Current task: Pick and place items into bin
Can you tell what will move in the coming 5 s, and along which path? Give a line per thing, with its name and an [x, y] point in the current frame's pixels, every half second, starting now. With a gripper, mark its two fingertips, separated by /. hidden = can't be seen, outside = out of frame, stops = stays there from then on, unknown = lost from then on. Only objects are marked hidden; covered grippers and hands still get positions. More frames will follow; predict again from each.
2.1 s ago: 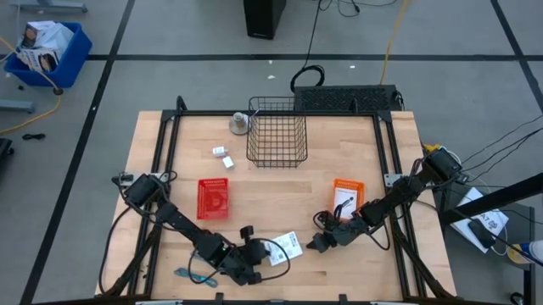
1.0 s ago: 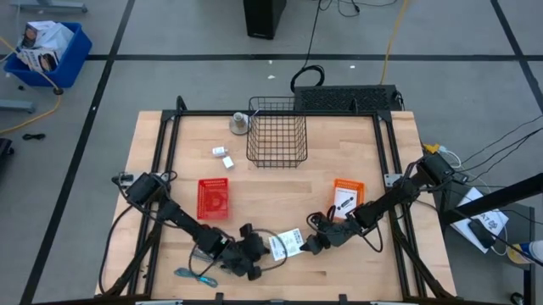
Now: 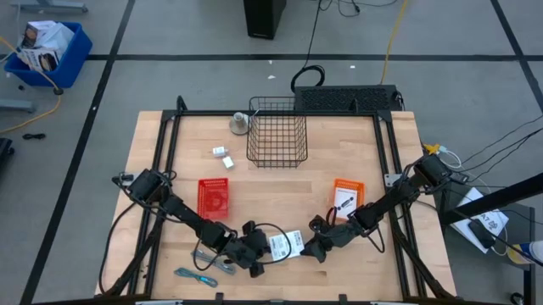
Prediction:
white flat product box: [287, 245] [285, 246] [287, 240] [287, 239] [287, 238] [287, 238] [287, 238] [287, 238] [287, 238] [287, 238] [279, 231]
robot's left gripper: [274, 247]/[274, 247] [279, 243]/[280, 244] [280, 244]/[281, 245] [282, 245]/[282, 246] [280, 246]/[281, 248] [274, 240]/[274, 241] [257, 240]/[257, 242] [223, 224]/[222, 226] [216, 222]/[215, 224] stops

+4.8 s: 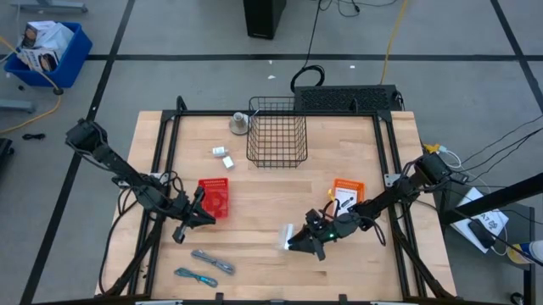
white flat product box: [286, 237] [270, 222] [270, 222] [271, 226] [273, 231] [277, 234] [280, 237] [280, 237] [275, 242] stops
robot's left gripper: [216, 222]/[215, 224] [218, 217]/[217, 219] [241, 213]/[241, 215] [260, 213]/[260, 215] [261, 223]/[262, 224] [261, 229]/[262, 230] [264, 231]/[264, 232] [265, 231]/[266, 232] [265, 231]/[266, 232] [267, 235]/[268, 236] [260, 244]/[260, 245]
robot's right gripper: [288, 246]/[288, 241] [288, 244]/[288, 239] [288, 238]/[289, 232] [290, 232]/[292, 226] [290, 229]/[293, 223] [292, 239]/[294, 234] [299, 246]/[302, 242] [298, 248]/[303, 243] [281, 258]/[285, 255] [281, 258]/[285, 255] [289, 256]/[294, 252]

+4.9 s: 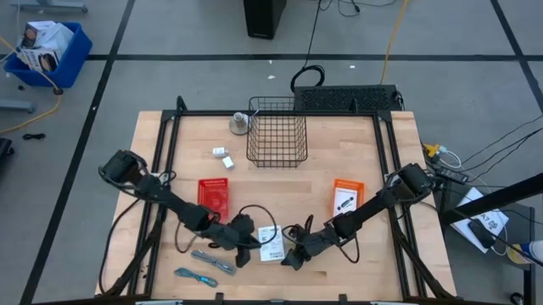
robot's left gripper: [261, 245]/[261, 246] [263, 242]/[263, 243] [265, 244]/[266, 245] [265, 243]/[265, 245] [266, 243]/[266, 244] [266, 242]/[266, 243] [267, 241]/[268, 242] [267, 241]/[268, 242] [268, 247]/[269, 248] [271, 243]/[271, 244] [276, 237]/[276, 238]
robot's right gripper: [286, 259]/[290, 256] [291, 246]/[295, 242] [283, 247]/[287, 243] [285, 244]/[289, 240] [285, 250]/[288, 243] [290, 256]/[291, 249] [282, 262]/[283, 254] [287, 256]/[288, 249] [288, 253]/[289, 248] [285, 249]/[286, 244] [279, 249]/[279, 244]

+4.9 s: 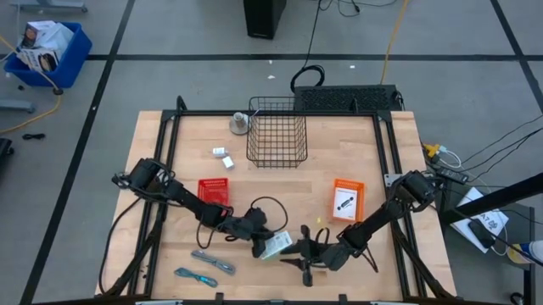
robot's left gripper: [275, 237]/[275, 239] [276, 237]/[277, 239] [279, 243]/[279, 244] [279, 243]/[279, 244] [280, 241]/[280, 243] [280, 241]/[281, 243] [281, 243]/[281, 244] [282, 242]/[282, 243] [278, 249]/[279, 250] [280, 244]/[280, 246] [279, 244]/[280, 245]
robot's right gripper: [279, 251]/[279, 245] [279, 244]/[279, 240] [279, 237]/[279, 234] stops

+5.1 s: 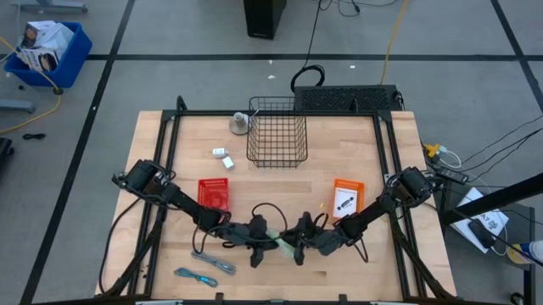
white flat product box: [282, 244] [282, 244] [282, 244] [283, 244] [283, 242] [287, 238] [287, 238] [287, 240] [285, 244] [283, 250] [280, 256]
robot's right gripper: [278, 238]/[279, 236] [278, 238]/[278, 236] [278, 238]/[278, 235] [277, 239]/[278, 234] [276, 239]/[277, 233] [284, 241]/[285, 234] [295, 234]/[296, 230] [296, 239]/[300, 233] [288, 245]/[291, 237] [287, 246]/[290, 238] [280, 251]/[282, 243]

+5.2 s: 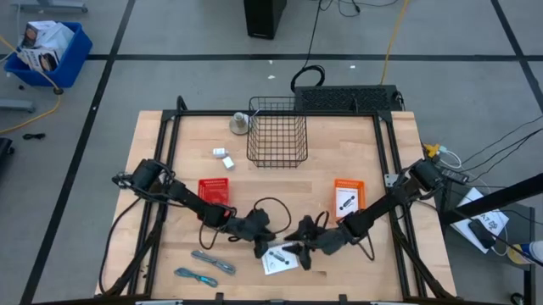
robot's left gripper: [275, 238]/[275, 239] [274, 251]/[273, 253] [262, 264]/[262, 265] [267, 262]/[267, 263] [268, 260]/[268, 262] [273, 254]/[273, 255] [275, 241]/[276, 243] [275, 246]/[275, 247] [268, 249]/[268, 250] [270, 247]/[268, 255] [276, 244]/[270, 257]
robot's right gripper: [281, 250]/[282, 242] [290, 261]/[291, 252] [298, 258]/[299, 249] [293, 255]/[294, 247] [285, 255]/[285, 248] [279, 252]/[278, 245] [281, 256]/[280, 248] stops

